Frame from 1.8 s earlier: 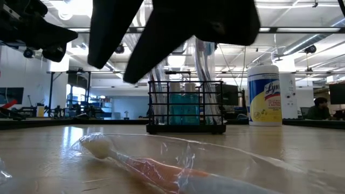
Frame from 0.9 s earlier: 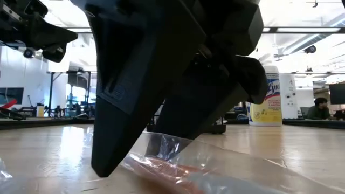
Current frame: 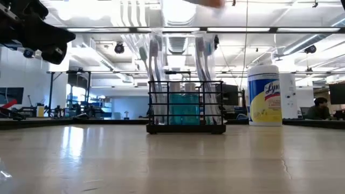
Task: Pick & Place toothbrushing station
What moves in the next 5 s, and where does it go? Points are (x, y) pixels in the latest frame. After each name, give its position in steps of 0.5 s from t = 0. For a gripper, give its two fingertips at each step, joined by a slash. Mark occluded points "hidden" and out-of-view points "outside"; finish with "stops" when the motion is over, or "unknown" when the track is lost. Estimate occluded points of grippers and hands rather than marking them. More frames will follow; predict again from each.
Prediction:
wrapped orange toothbrush: (198, 1) (189, 4) (180, 6) (178, 11) (171, 12) (164, 12) (161, 15) (161, 16) (159, 14) (145, 10) (135, 12)
robot's left gripper: (71, 37)/(70, 36) (62, 30)/(60, 29) (58, 30)/(57, 29) (84, 12)/(84, 12) (117, 10)/(112, 2) outside outside outside outside outside outside

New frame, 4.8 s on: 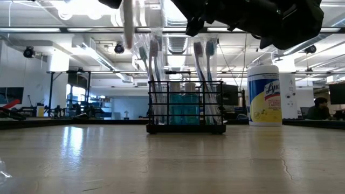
wrapped orange toothbrush: (128, 5) (145, 22) (151, 35) (149, 43) (154, 58) (158, 81) (157, 81) (156, 79) (155, 78) stops
robot's left gripper: outside outside (151, 11)/(151, 11) (145, 19)/(145, 18) (153, 33)/(153, 33) (160, 64)/(160, 64) (160, 64)/(160, 63) (152, 43)/(150, 36) (110, 13)/(103, 3) (86, 31)/(86, 31) (76, 30)/(76, 30)

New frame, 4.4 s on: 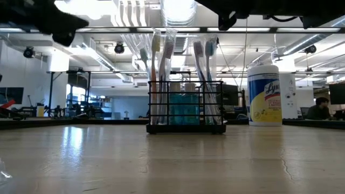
wrapped blue and white toothbrush: (2, 174) (2, 174) (2, 174) (2, 174) (22, 172) (121, 150) (169, 144) hidden hidden hidden (227, 4)
robot's left gripper: (89, 26)/(88, 26) (77, 31)/(77, 30) (76, 31)/(75, 30) (75, 33)/(75, 32) (75, 34)/(75, 33) (75, 34)/(75, 33) (75, 34)/(75, 33) (75, 34)/(75, 33) (75, 36)/(74, 35) (75, 40)/(74, 39) (75, 40)/(75, 40)
robot's right gripper: outside outside (96, 26)/(96, 26) outside/(5, 85) outside/(6, 126) (109, 169)/(131, 159) (169, 174)/(172, 169) outside outside outside outside

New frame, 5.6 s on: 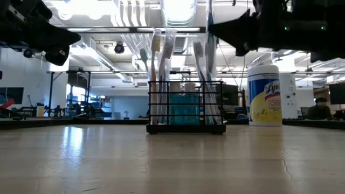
wrapped blue and white toothbrush: (211, 32) (210, 50) (209, 75) (209, 74) (209, 74) (208, 74) stops
robot's left gripper: (78, 41)/(77, 41) (77, 41)/(77, 41) (78, 40)/(77, 40) (78, 38)/(77, 38) (78, 36)/(78, 36) (78, 36)/(78, 36) (78, 36)/(78, 35) (80, 36)/(80, 36) (82, 40)/(82, 39) (85, 26)/(85, 26) (96, 7)/(96, 7)
robot's right gripper: (210, 27)/(210, 28) (207, 47)/(207, 47) (206, 71)/(206, 71) (206, 71)/(207, 71) (207, 61)/(209, 66) (207, 41)/(209, 47) (199, 23)/(202, 28) outside (183, 24)/(183, 24) outside (235, 7)/(235, 7)

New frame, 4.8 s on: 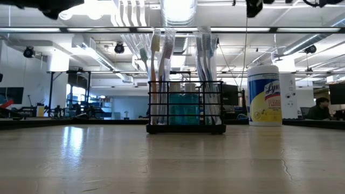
robot's left gripper: (87, 6)/(87, 6) outside (100, 14)/(100, 14) (97, 41)/(97, 41) (94, 43)/(94, 43) (90, 43)/(90, 43) (89, 52)/(89, 52) stops
robot's right gripper: outside (243, 17)/(243, 17) (266, 17)/(266, 17) (264, 39)/(264, 39) (262, 49)/(262, 49) (267, 48)/(267, 48) (265, 51)/(265, 51) (265, 49)/(265, 49) (265, 53)/(265, 53) stops

